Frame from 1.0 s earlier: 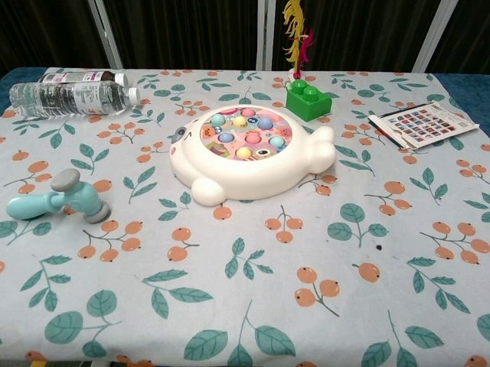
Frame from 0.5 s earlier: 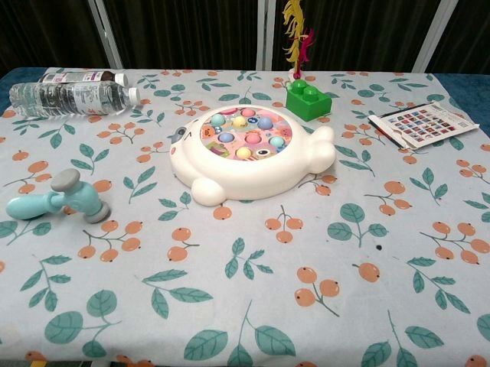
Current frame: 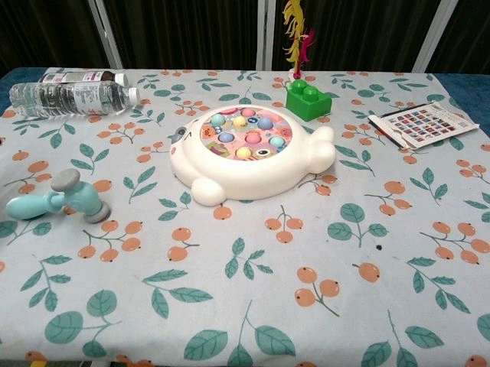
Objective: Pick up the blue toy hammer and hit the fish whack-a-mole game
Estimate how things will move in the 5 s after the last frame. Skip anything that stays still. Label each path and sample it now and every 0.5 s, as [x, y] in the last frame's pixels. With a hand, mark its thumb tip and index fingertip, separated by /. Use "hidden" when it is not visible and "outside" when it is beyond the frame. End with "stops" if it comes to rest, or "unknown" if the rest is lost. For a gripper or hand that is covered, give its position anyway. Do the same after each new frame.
blue toy hammer: [61, 199] [61, 199] [61, 199] [61, 198] [61, 196] [69, 169] [139, 104] [186, 88] [198, 86] [196, 87] [193, 97]
five-fingered robot hand: outside [29, 212]/[51, 171] [57, 215]/[69, 172] [62, 211]/[72, 173] [64, 205]/[70, 173] [71, 178]/[75, 147] [141, 114]/[149, 79] [190, 96]/[200, 64] [204, 92]/[215, 64] [202, 93]/[213, 67] [199, 104]/[210, 78]

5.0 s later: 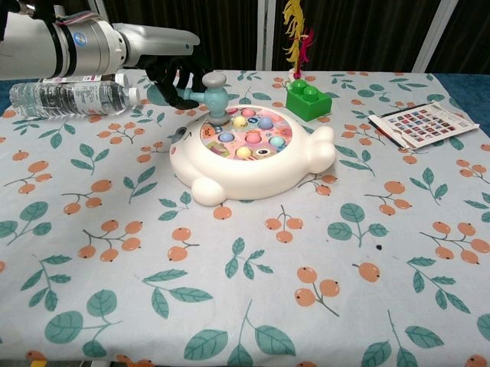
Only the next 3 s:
blue toy hammer: [193, 97] [154, 68] [101, 125] [99, 141] stops
five-fingered robot hand: [199, 104]/[210, 78] [161, 76]/[168, 46] [109, 132]/[116, 105] [105, 147]/[114, 119] [101, 144]/[114, 118] [97, 150]/[119, 118] outside

